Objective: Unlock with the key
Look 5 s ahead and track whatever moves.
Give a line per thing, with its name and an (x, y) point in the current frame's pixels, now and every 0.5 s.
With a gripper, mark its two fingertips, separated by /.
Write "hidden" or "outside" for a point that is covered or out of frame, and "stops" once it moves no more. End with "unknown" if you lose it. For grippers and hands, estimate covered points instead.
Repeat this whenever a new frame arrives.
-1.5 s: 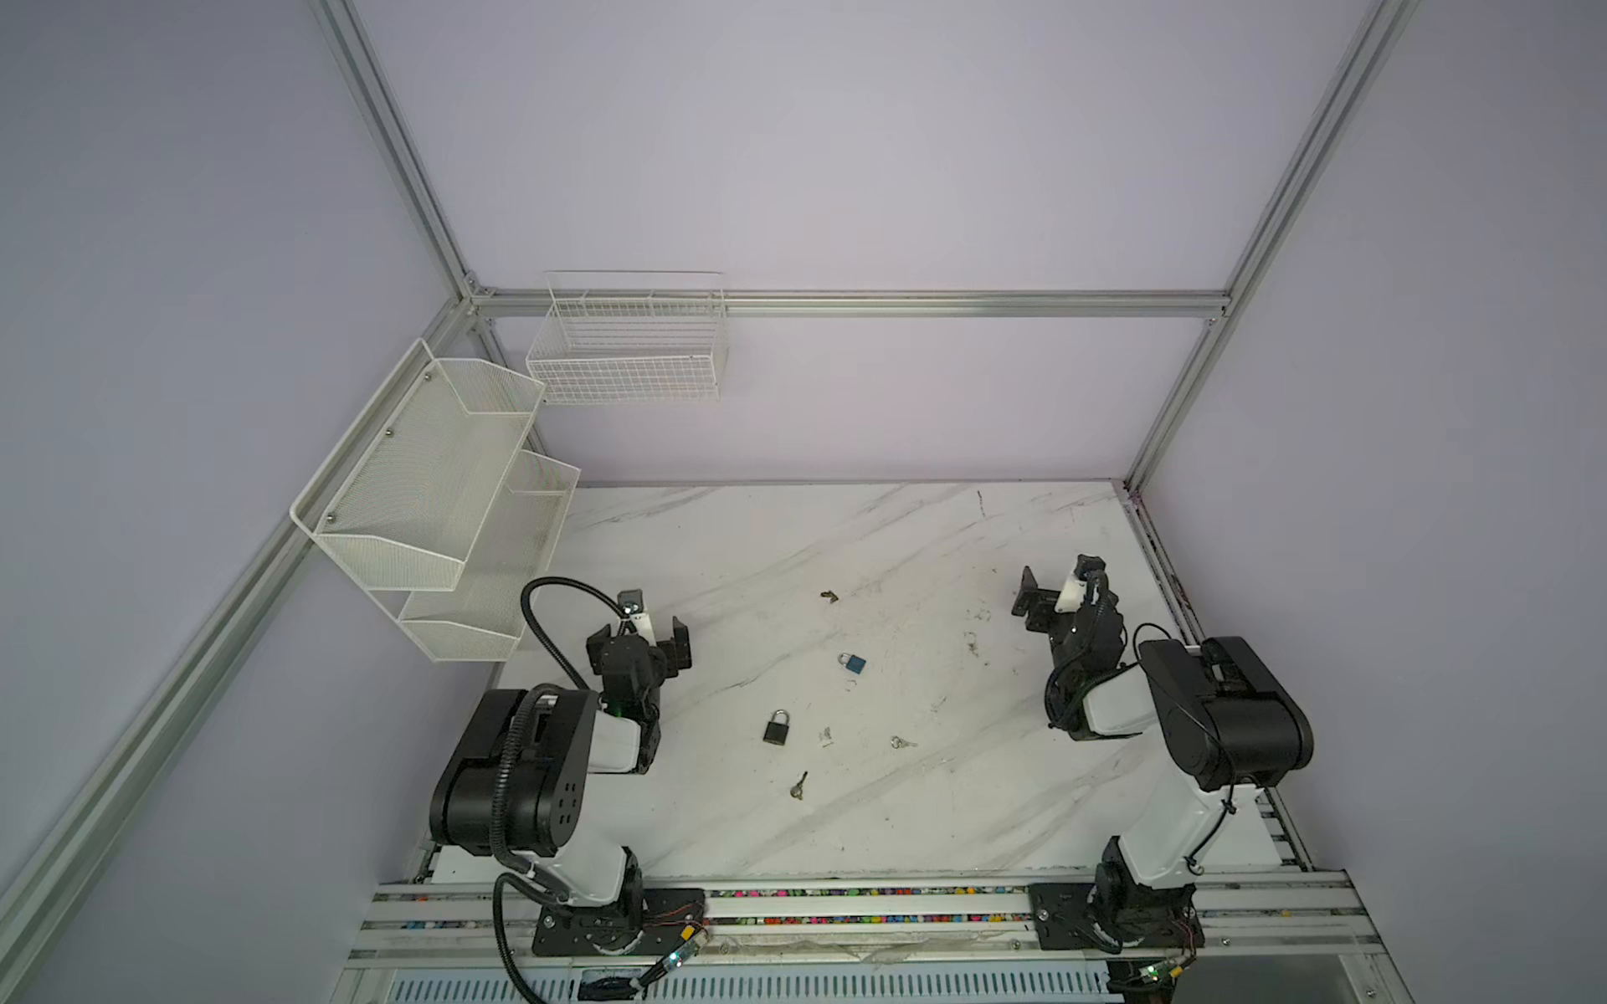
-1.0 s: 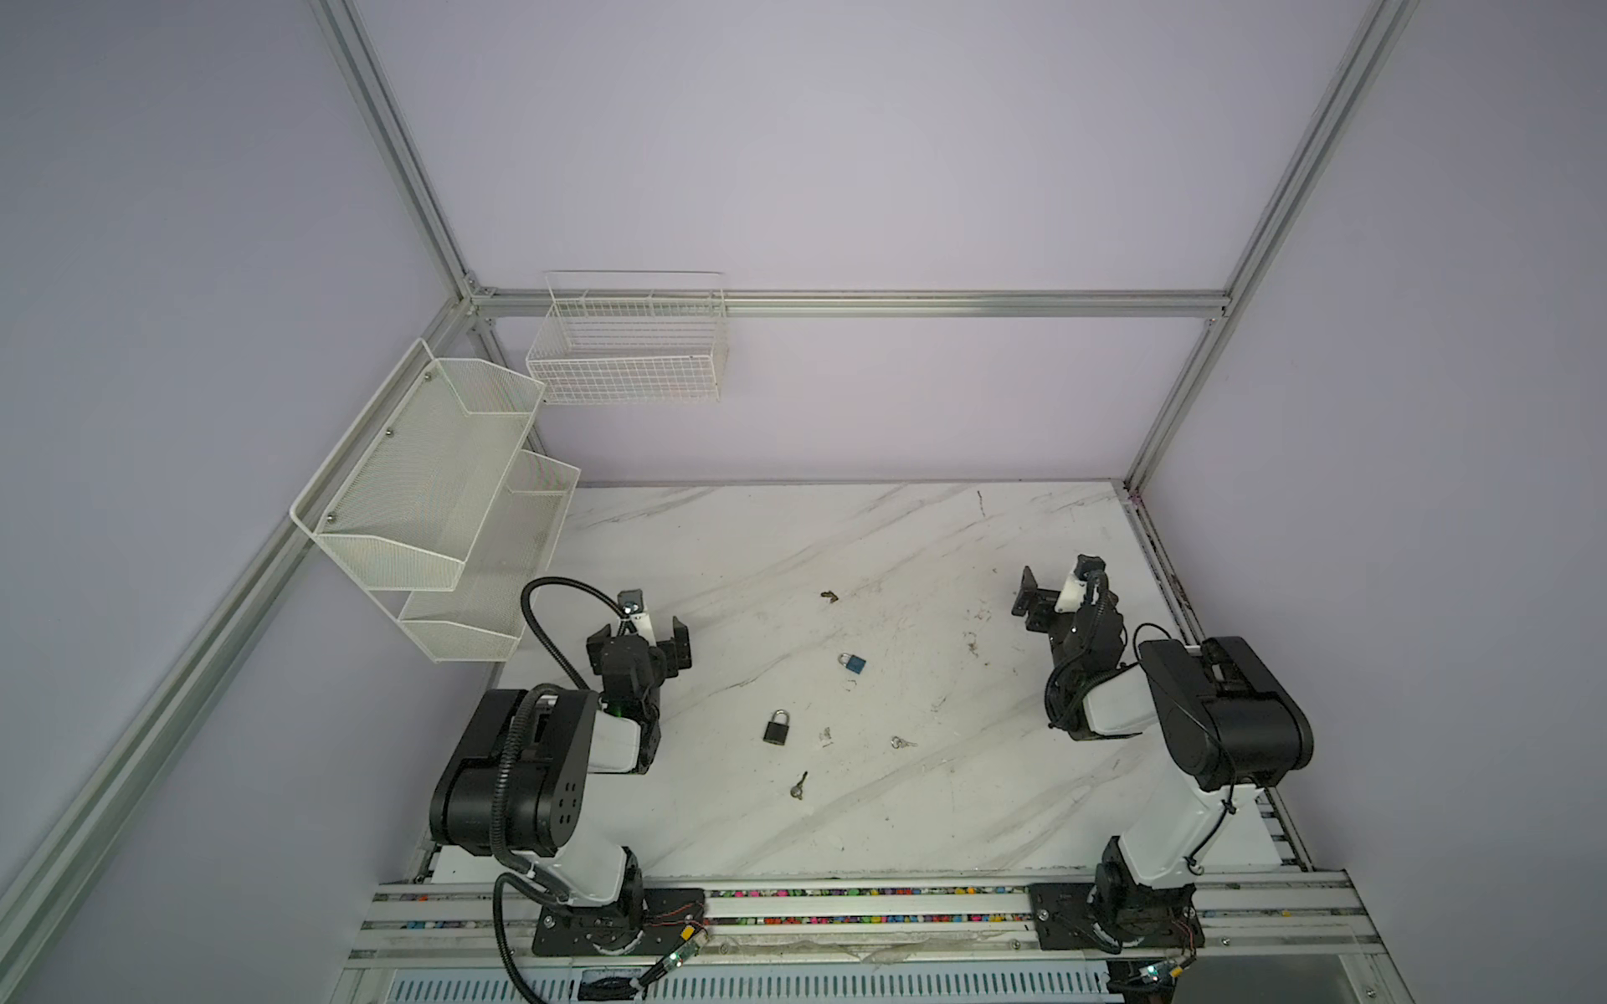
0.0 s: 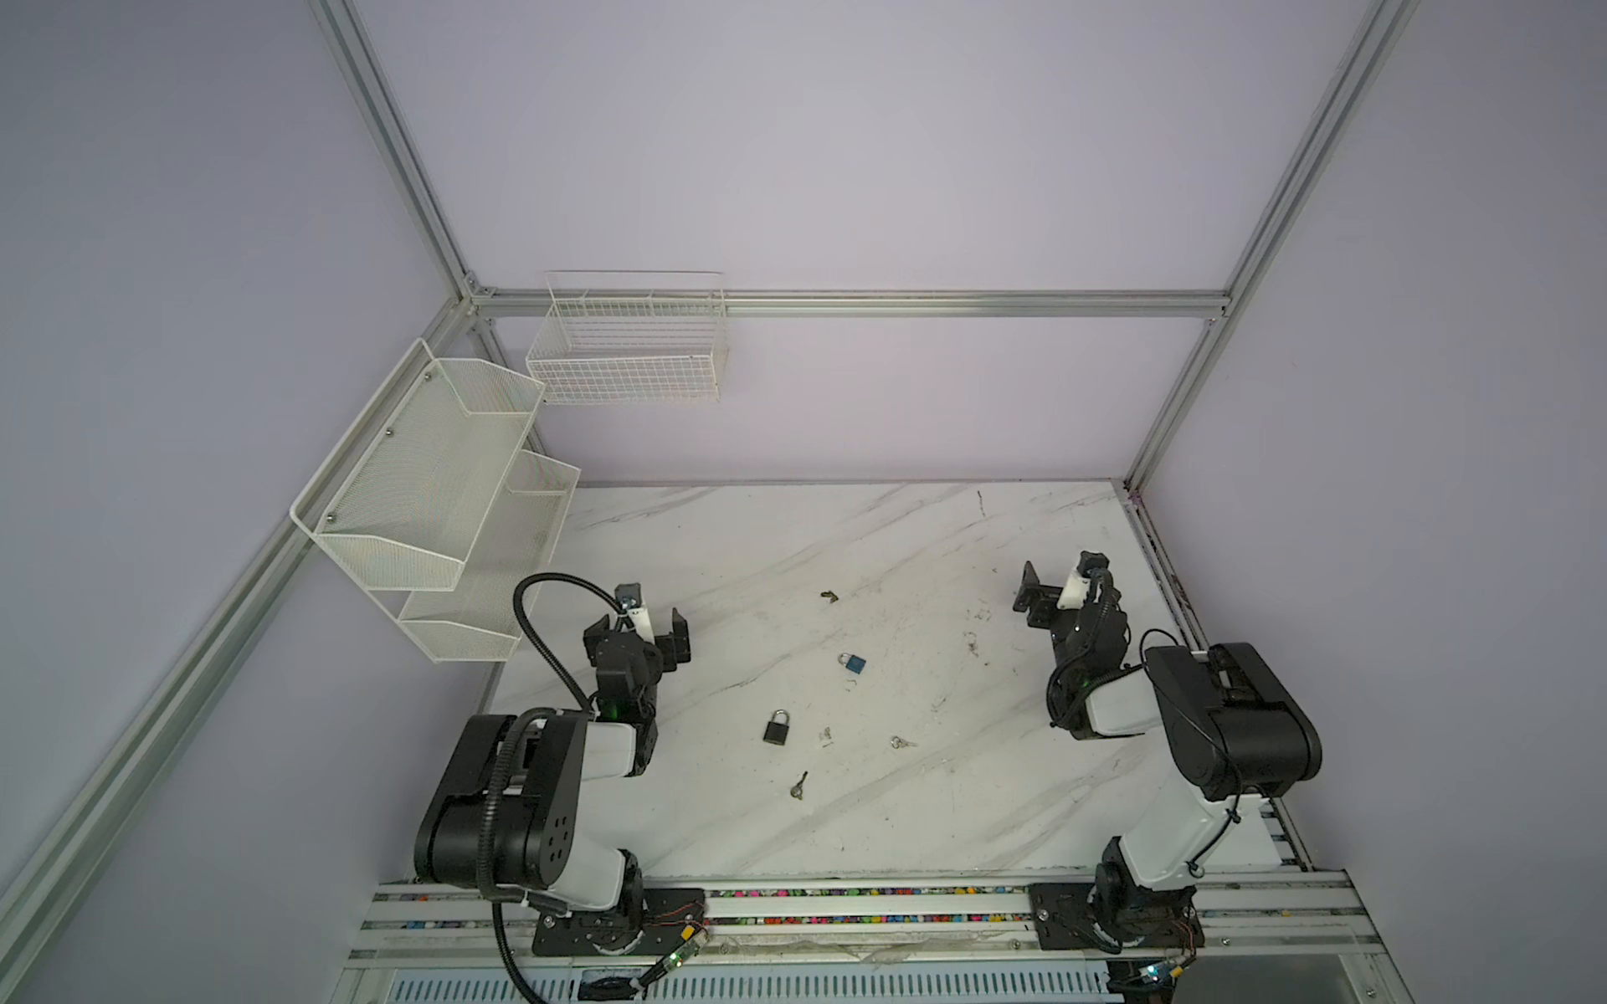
robot's left gripper: (610, 617)/(674, 613) (590, 617)/(656, 600) (596, 643)/(652, 609) (646, 653)/(695, 625) (703, 678)/(750, 659) (735, 701)/(786, 685) (755, 714)/(809, 702) stops
robot's right gripper: (1028, 565)/(1087, 572) (1050, 526)/(1109, 542) (1032, 555)/(1076, 585) (957, 590)/(1003, 609) (865, 677)/(917, 679) (852, 736)/(910, 735) (869, 741)/(919, 740) (878, 736)/(903, 734) (883, 737)/(898, 735) stops

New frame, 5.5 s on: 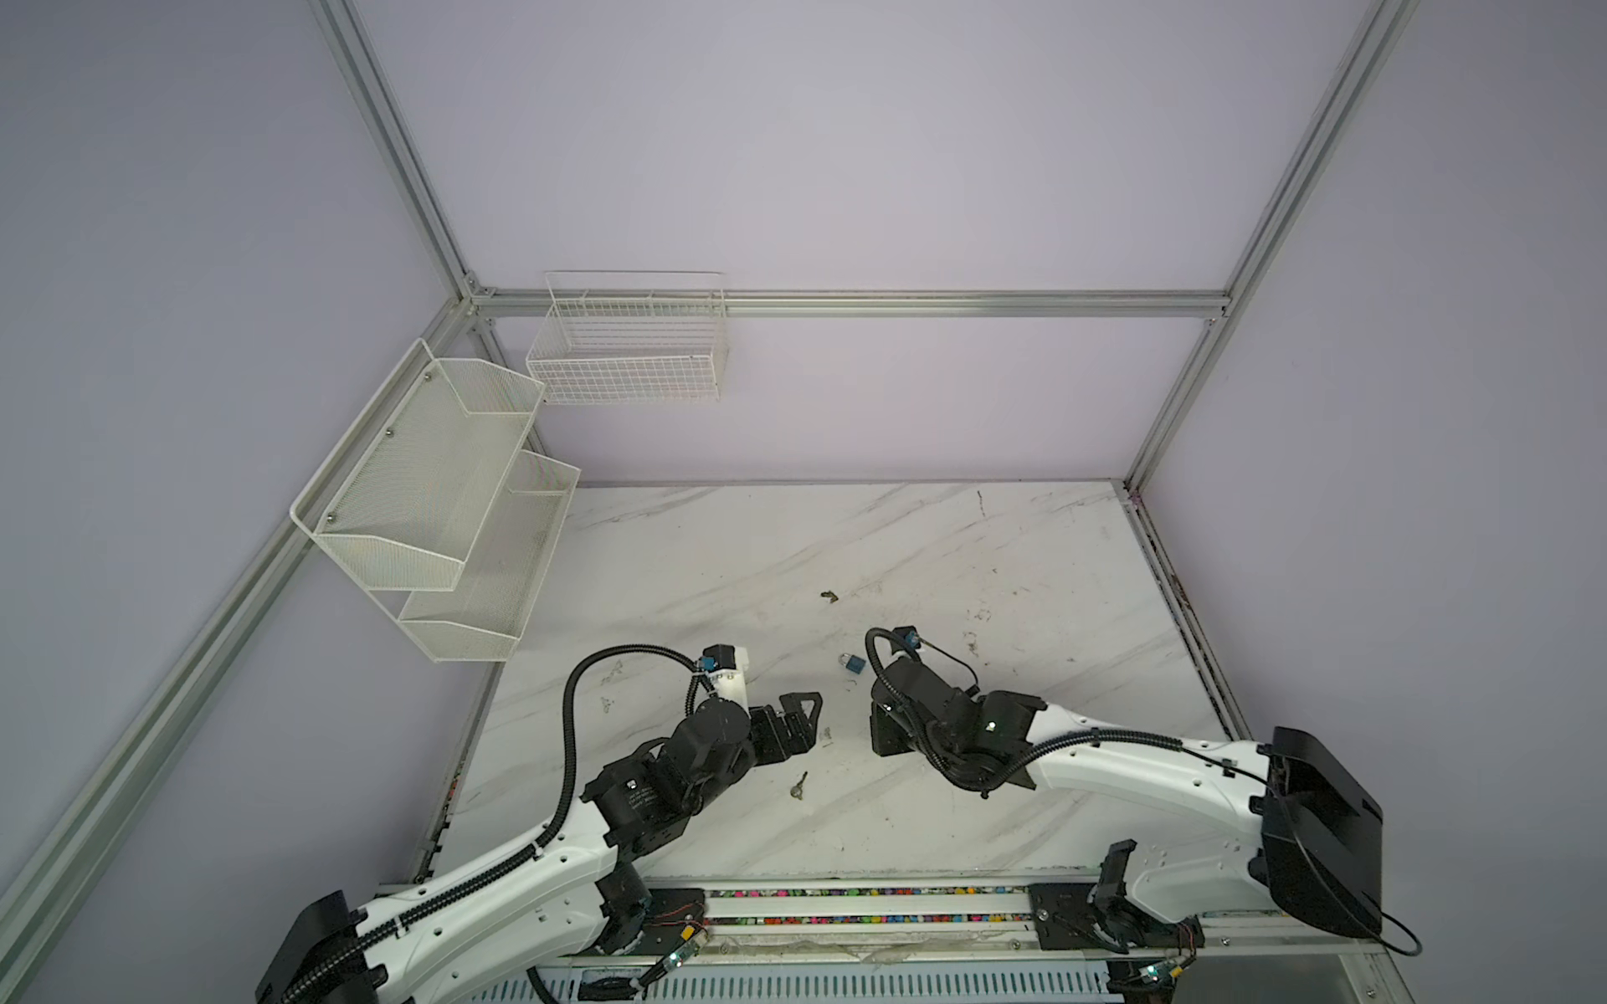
robot's left gripper: (766, 710)/(819, 698) (783, 692)/(831, 679) (799, 676)/(837, 662) (811, 642)/(855, 674) (841, 626)/(876, 665) (865, 633)/(880, 652) (873, 638)/(879, 646) (877, 644)/(879, 646) (865, 663)/(866, 665) stops
robot's right gripper: (880, 711)/(883, 711) (869, 680)/(871, 679) (862, 667)/(864, 667) (869, 640)/(871, 640) (865, 631)/(867, 630) (867, 629)/(869, 629) (869, 628)/(871, 628) (871, 626)/(874, 625) (865, 625)/(885, 623) (854, 653)/(868, 633) (848, 666)/(856, 649)

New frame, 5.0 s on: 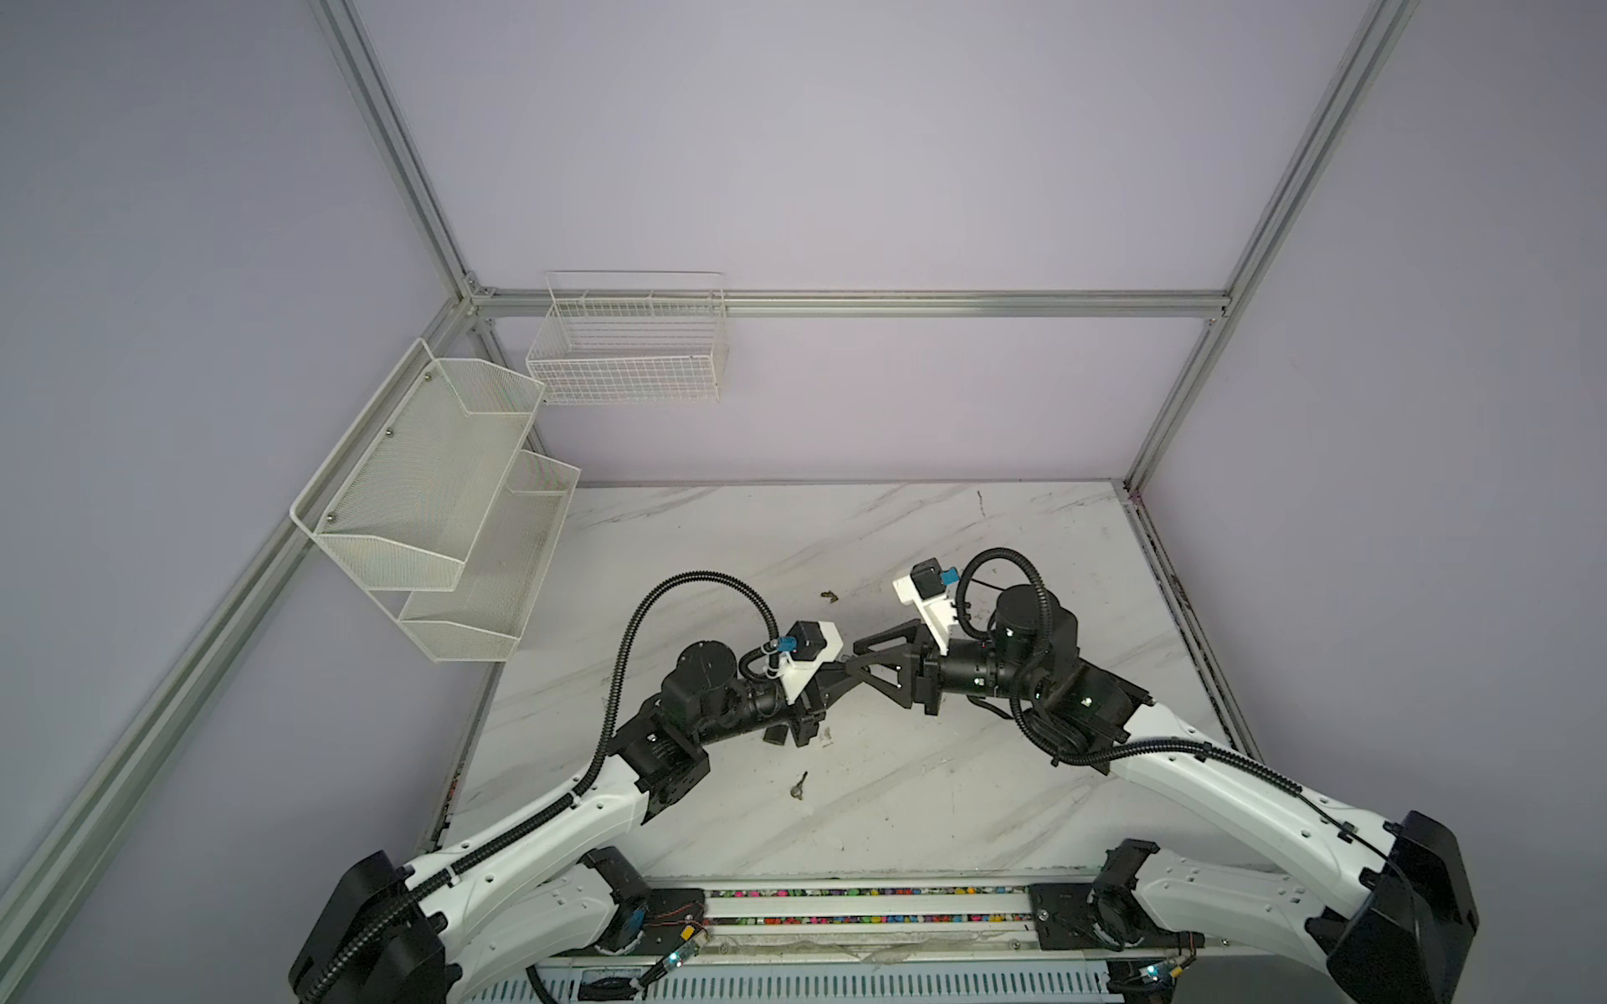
small silver key: (864, 660) (861, 657) (862, 648) (869, 625) (867, 606) (860, 599) (856, 597) (857, 595) (856, 599) (844, 617) (846, 602)
robot's left gripper: (867, 670)/(867, 672) (870, 669)/(871, 671) (868, 662)/(874, 675) (812, 609)/(840, 624) (835, 610)/(852, 606) (848, 603)/(858, 599) (849, 597)/(853, 596) (851, 596)/(853, 595) (855, 596)/(856, 595) (834, 612)/(835, 611) (839, 593)/(840, 593)
robot's right gripper: (848, 666)/(856, 649) (849, 659)/(852, 653) (853, 650)/(855, 647) (869, 612)/(872, 611) (867, 588)/(869, 588) (858, 590)/(859, 591) (856, 588)/(857, 589) (857, 588)/(858, 589) (860, 587)/(861, 588) (883, 585)/(898, 592) (877, 610)/(892, 605)

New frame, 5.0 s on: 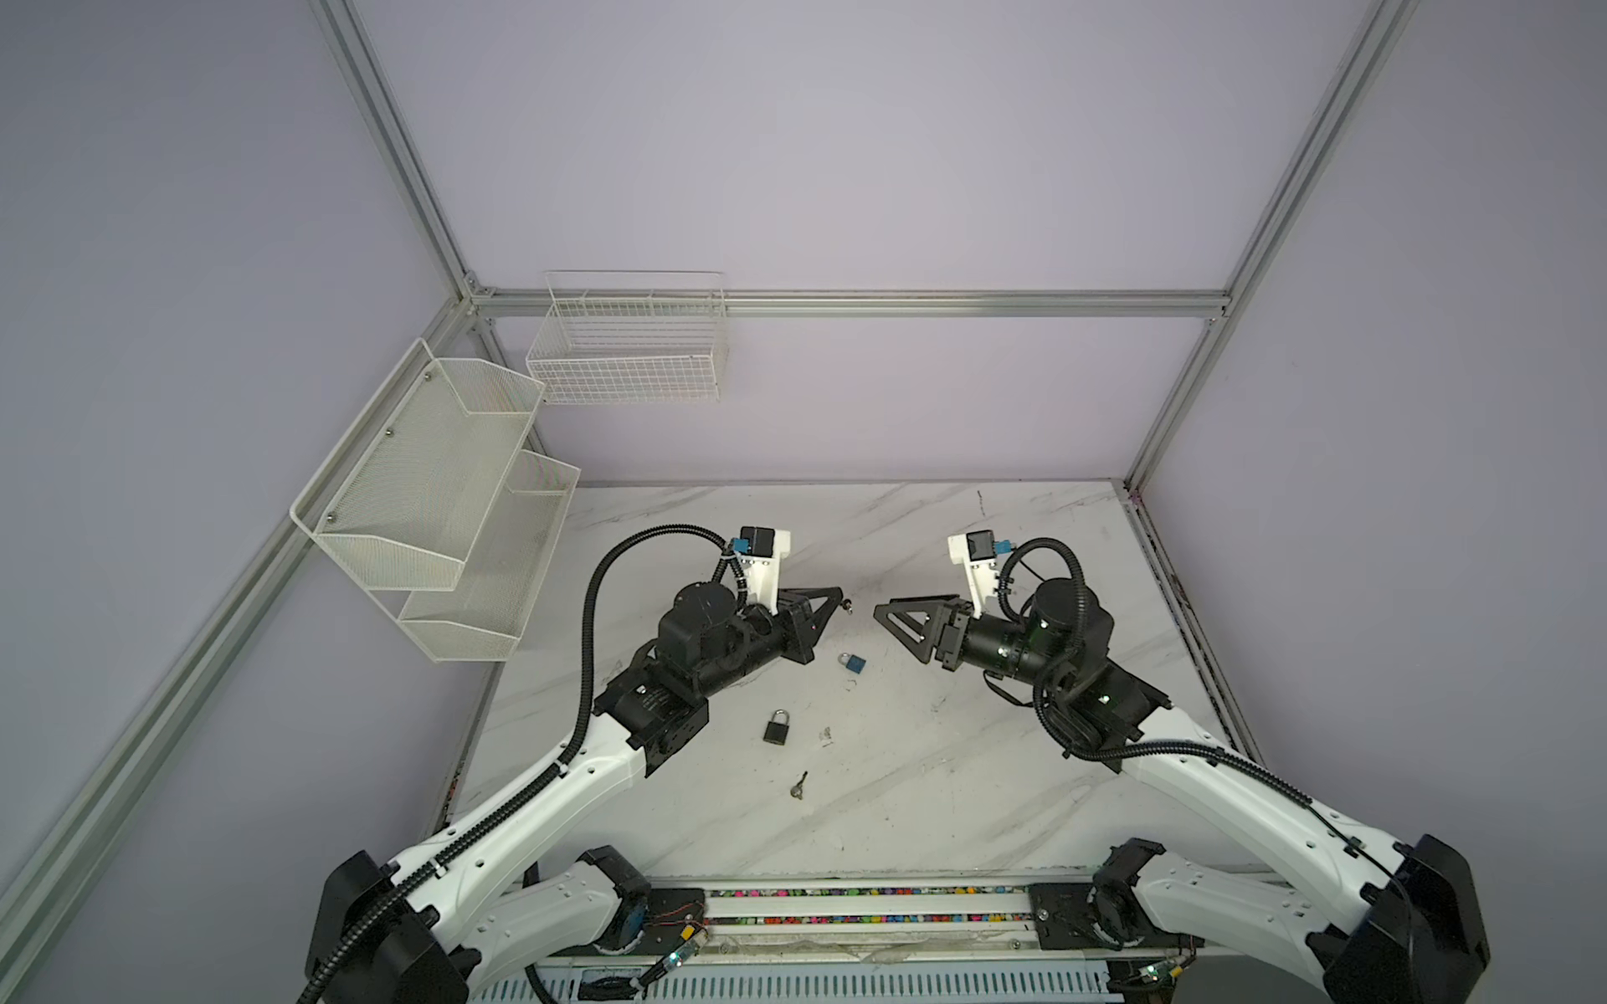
small silver key: (846, 602) (866, 620) (870, 616) (871, 615) (873, 613) (876, 610) (878, 609) (879, 607) (882, 615) (894, 640) (913, 671)
robot's left gripper: (839, 593)/(840, 593) (859, 609)/(860, 610) (865, 607)/(866, 608) (867, 606)/(868, 606) (869, 601)/(871, 601) (871, 599)/(873, 600) (874, 599)/(875, 599) (876, 595)/(878, 596) (825, 567)/(856, 572) (819, 647)/(860, 632) (833, 670)/(869, 652)
robot's right gripper: (877, 610)/(892, 605) (870, 628)/(878, 621) (868, 630)/(872, 624) (872, 626)/(874, 621) (876, 623)/(877, 620) (878, 625)/(879, 622) (878, 622)/(878, 621) (879, 621)/(879, 620) (887, 623)/(888, 623) (902, 664)/(904, 665) (918, 688)/(920, 689)

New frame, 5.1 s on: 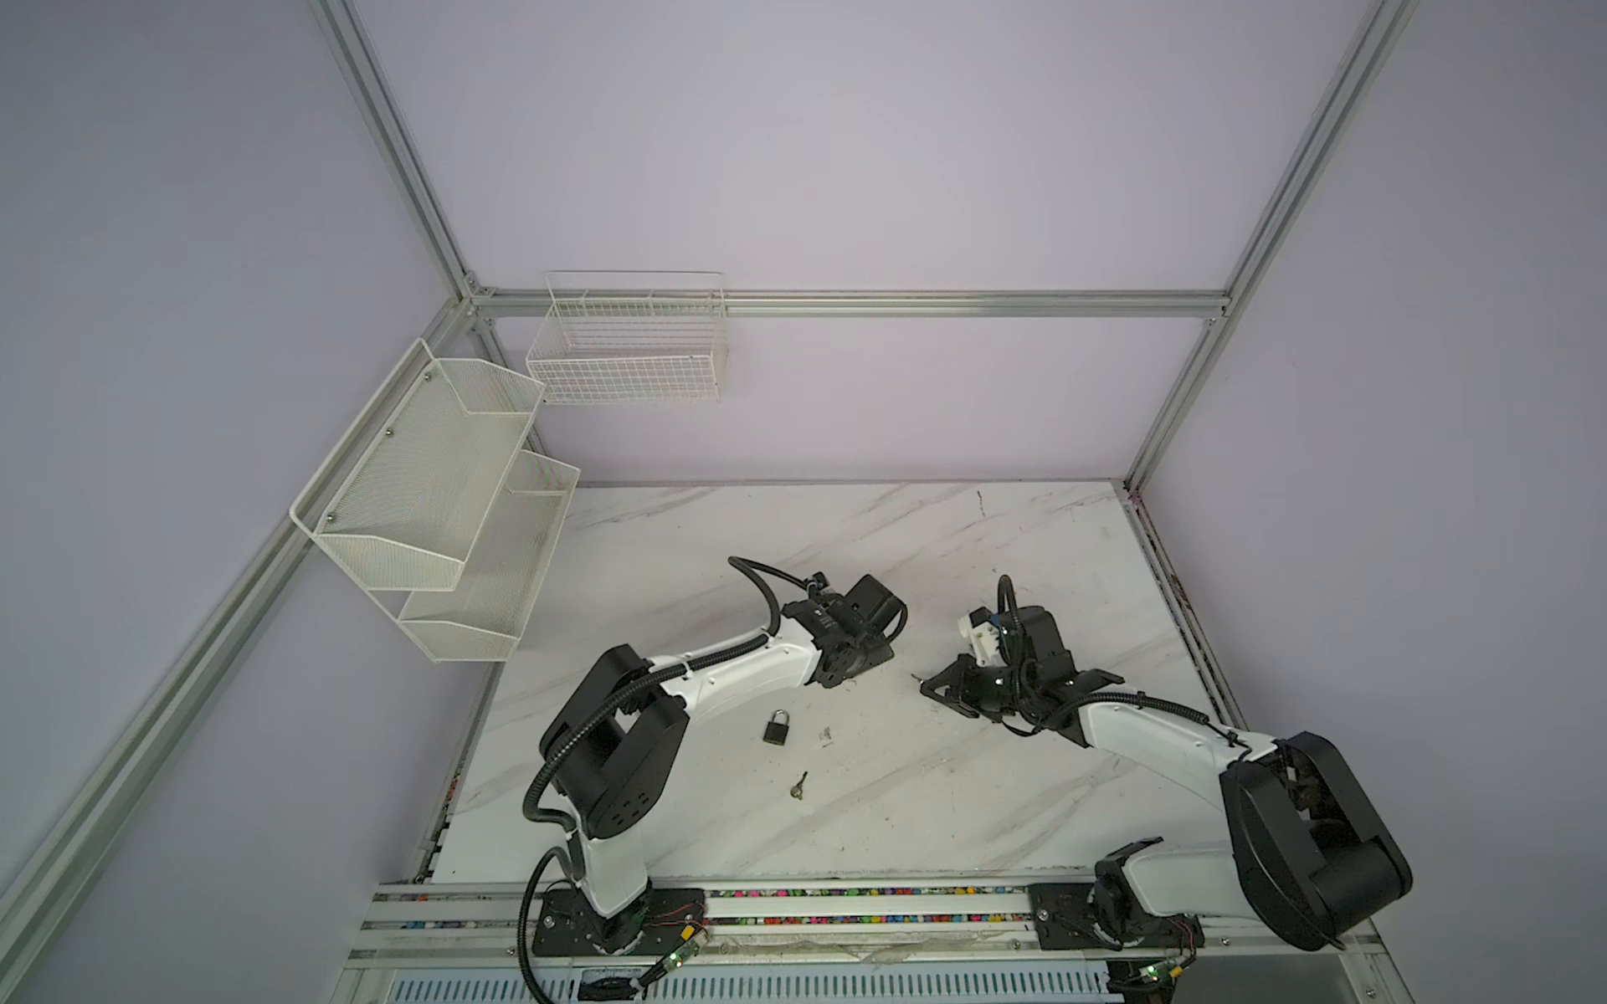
small silver key: (916, 678) (927, 675) (929, 675) (925, 673) (924, 671) (924, 667) (923, 663) (914, 656) (893, 652) (852, 659) (831, 657)
robot's left gripper: (841, 662)/(876, 645) (840, 664)/(869, 651) (848, 667)/(874, 659) (848, 668)/(871, 664) (841, 665)/(860, 663) (844, 660)/(863, 660) (847, 660)/(862, 660) (843, 663)/(856, 662) (817, 657)/(829, 651) (795, 645)/(806, 635) (793, 643)/(803, 632)
robot's right gripper: (922, 689)/(925, 691) (934, 686)/(936, 687) (935, 685)/(937, 686) (932, 684)/(934, 685) (931, 680)/(932, 682) (931, 676)/(933, 677) (929, 674)/(931, 675) (925, 662)/(927, 663) (898, 662)/(900, 663) (858, 673)/(860, 673) (824, 663)/(826, 664)

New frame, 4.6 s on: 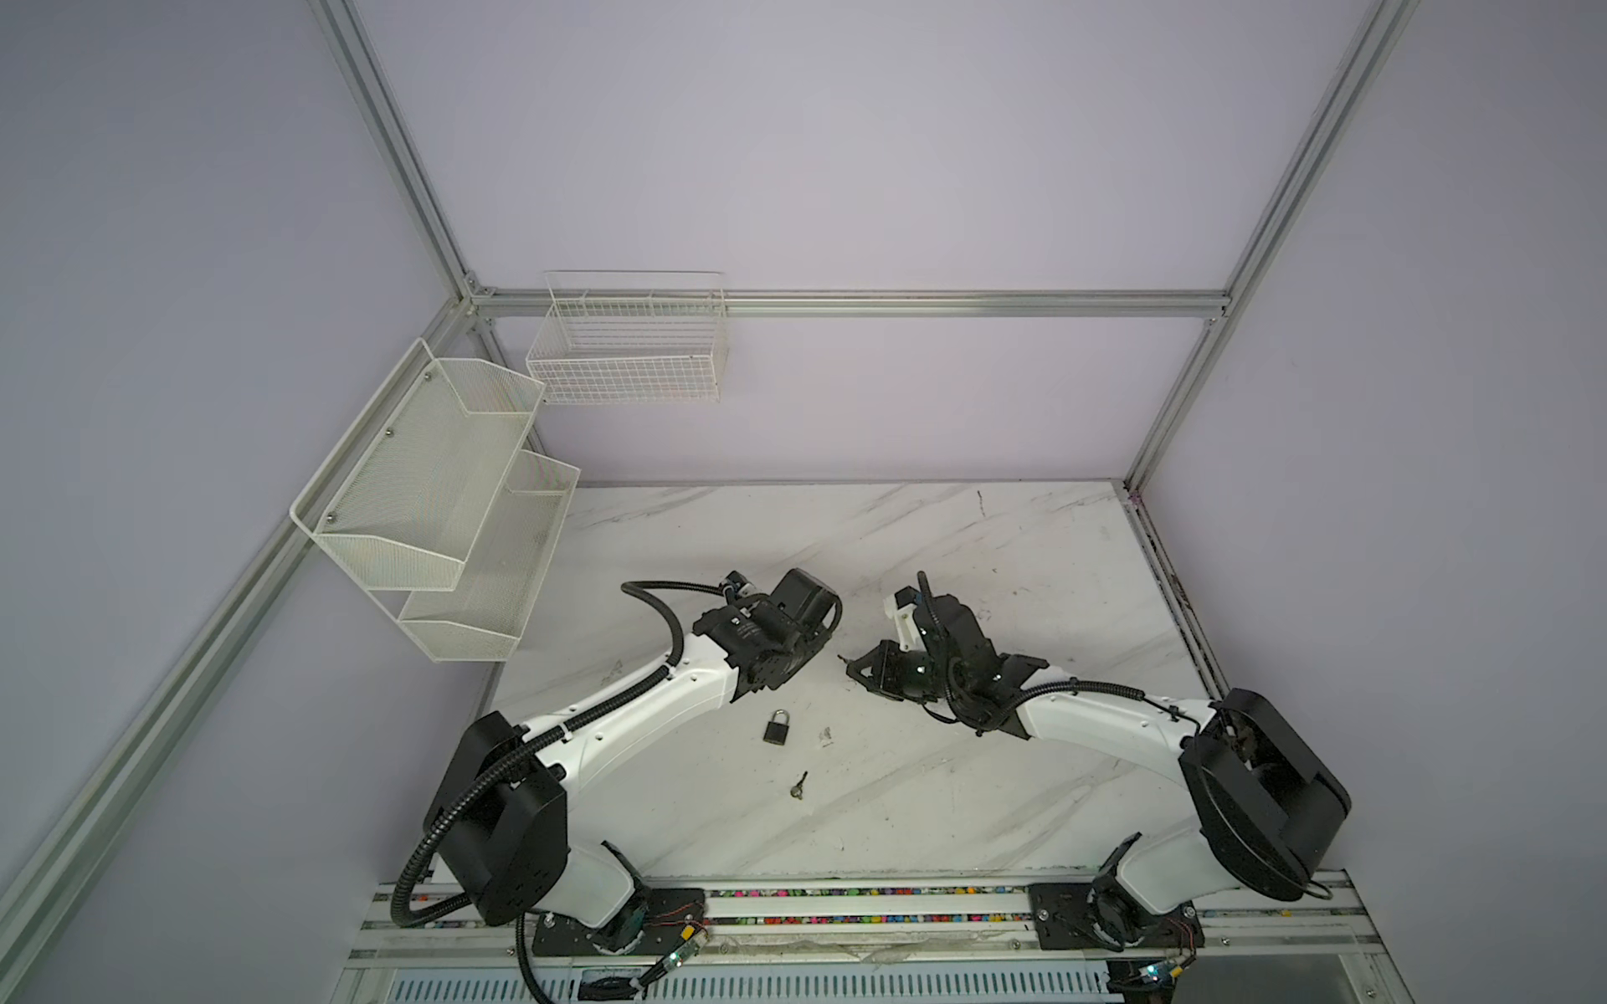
robot's right gripper: (850, 670)/(852, 670) (821, 660)/(823, 661) (818, 663)/(820, 664) (813, 660)/(815, 662) stops

